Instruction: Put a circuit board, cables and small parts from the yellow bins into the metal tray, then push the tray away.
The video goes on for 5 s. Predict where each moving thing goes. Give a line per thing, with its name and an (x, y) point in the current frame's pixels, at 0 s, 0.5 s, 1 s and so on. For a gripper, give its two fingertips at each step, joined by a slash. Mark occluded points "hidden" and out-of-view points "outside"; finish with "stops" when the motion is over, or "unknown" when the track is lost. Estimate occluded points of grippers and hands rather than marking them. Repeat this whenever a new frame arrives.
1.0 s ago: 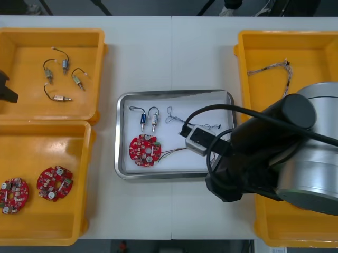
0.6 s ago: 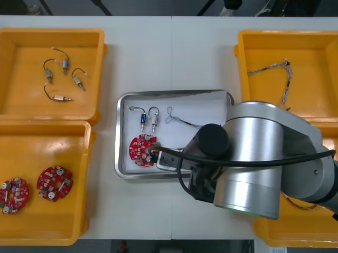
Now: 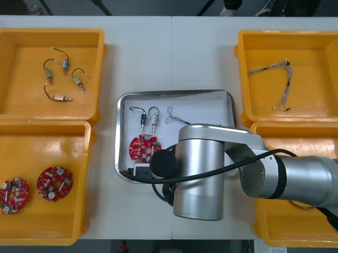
metal tray: (176, 134) (176, 134) (176, 134) (177, 121) (178, 109) (179, 97) (174, 84) (169, 72) (166, 61) (166, 54) (166, 52)
round red circuit board: (145, 150) (145, 150) (145, 150) (146, 137) (147, 123) (147, 110) (143, 96) (139, 83) (138, 71) (138, 64) (138, 63)
small blue valve with wire: (142, 118) (142, 118) (142, 118) (144, 105) (145, 93) (146, 81) (143, 68) (139, 56) (138, 45) (139, 38) (138, 37)
small silver valve with wire: (155, 119) (155, 119) (155, 119) (156, 107) (158, 94) (158, 82) (154, 70) (151, 58) (149, 47) (150, 40) (149, 39)
grey twisted cable: (191, 122) (191, 122) (191, 122) (192, 110) (193, 99) (193, 87) (188, 75) (184, 63) (182, 52) (183, 47) (182, 45)
red and black cable: hidden (189, 152) (189, 152) (189, 140) (190, 127) (189, 114) (185, 101) (181, 88) (180, 77) (180, 70) (180, 68)
right gripper: (172, 187)/(173, 182) (163, 178)/(163, 173) (163, 182)/(164, 178) (162, 168)/(162, 163) (161, 153)/(161, 148) (159, 139)/(160, 134) (158, 125)/(159, 120) (157, 112)/(158, 107) (158, 100)/(159, 96) (160, 94)/(161, 89) (162, 96)/(163, 91)

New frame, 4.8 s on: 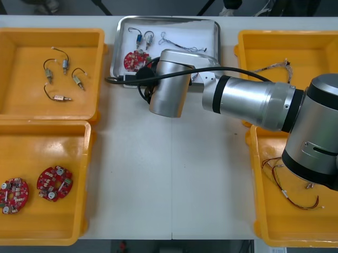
right gripper: (161, 93)/(162, 88) (164, 101)/(165, 96) (167, 109)/(169, 104) (197, 106)/(199, 101) (238, 112)/(240, 106) (287, 134)/(288, 127) (322, 153)/(322, 145) (324, 158)/(323, 151) stops

